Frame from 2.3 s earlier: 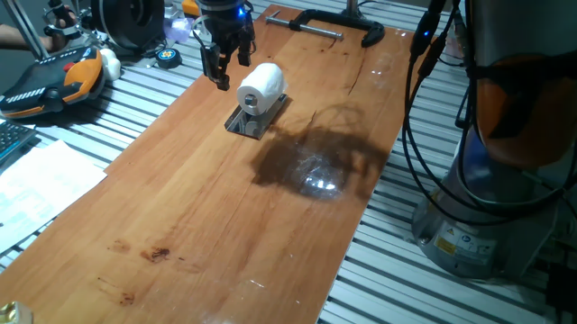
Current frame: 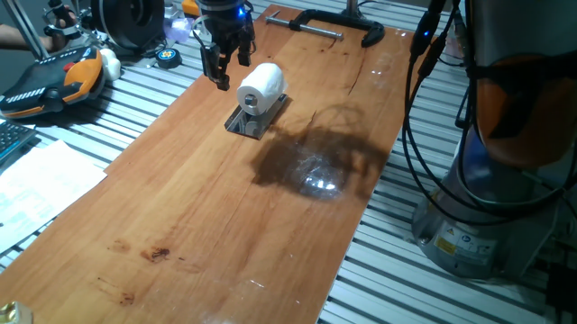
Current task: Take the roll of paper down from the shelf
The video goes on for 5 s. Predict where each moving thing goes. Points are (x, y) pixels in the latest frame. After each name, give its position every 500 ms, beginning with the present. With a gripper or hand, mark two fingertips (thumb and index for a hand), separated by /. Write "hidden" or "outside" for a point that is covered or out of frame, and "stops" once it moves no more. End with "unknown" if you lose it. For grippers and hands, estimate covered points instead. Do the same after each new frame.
human hand: (59, 32)/(70, 20) (59, 32)/(70, 20) (59, 32)/(70, 20) (59, 32)/(71, 19) (59, 28)/(71, 16) (53, 17)/(67, 9) outside outside outside outside outside
gripper: (224, 92)/(246, 68) (225, 92)/(246, 68) (233, 91)/(241, 76) (238, 85)/(238, 84) (238, 84)/(238, 84) (238, 84)/(238, 84) (238, 84)/(238, 84) (238, 84)/(238, 84) (228, 88)/(233, 85) (224, 92)/(243, 85) (232, 90)/(252, 86)

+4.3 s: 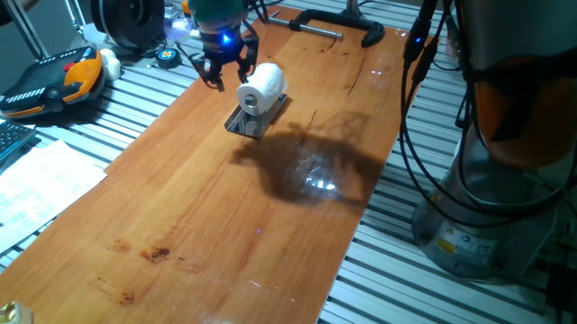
gripper: (224, 92)/(243, 84) (232, 90)/(252, 86) (245, 87)/(265, 87) (244, 86)/(266, 87) (241, 86)/(261, 90) (242, 86)/(261, 90) (239, 80)/(260, 85) (245, 78)/(267, 83) (249, 83)/(265, 86) (252, 85)/(261, 87) (250, 86)/(257, 87)

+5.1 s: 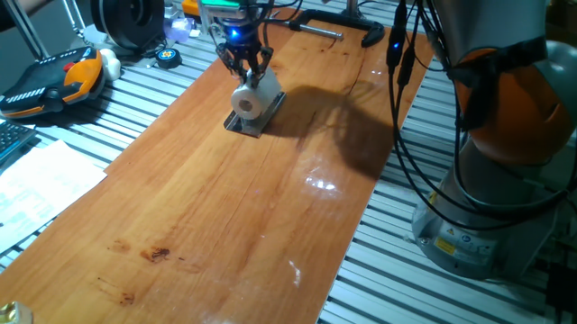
white paper roll: (255, 93) (248, 102) (246, 110) (245, 117) (245, 119) (245, 119) (245, 118) (244, 120) (243, 121) (241, 123) (239, 126)
gripper: (247, 87)/(254, 88) (239, 95)/(240, 95) (233, 104)/(233, 104) (229, 117)/(230, 117) (230, 113)/(230, 113) (231, 109)/(236, 109) (223, 104)/(251, 106) (225, 105)/(252, 107) (232, 109)/(253, 110) (238, 110)/(248, 111) (238, 111)/(241, 111)

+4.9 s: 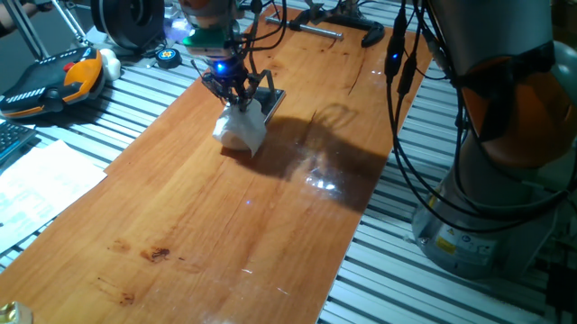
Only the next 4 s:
white paper roll: (241, 124) (234, 133) (231, 139) (231, 145) (236, 148) stops
gripper: (240, 111)/(244, 111) (234, 114)/(234, 114) (232, 122)/(232, 122) (231, 128)/(231, 128) (226, 130)/(235, 131) (220, 120)/(246, 119) (218, 98)/(255, 91) (228, 90)/(256, 81) (238, 83)/(249, 79)

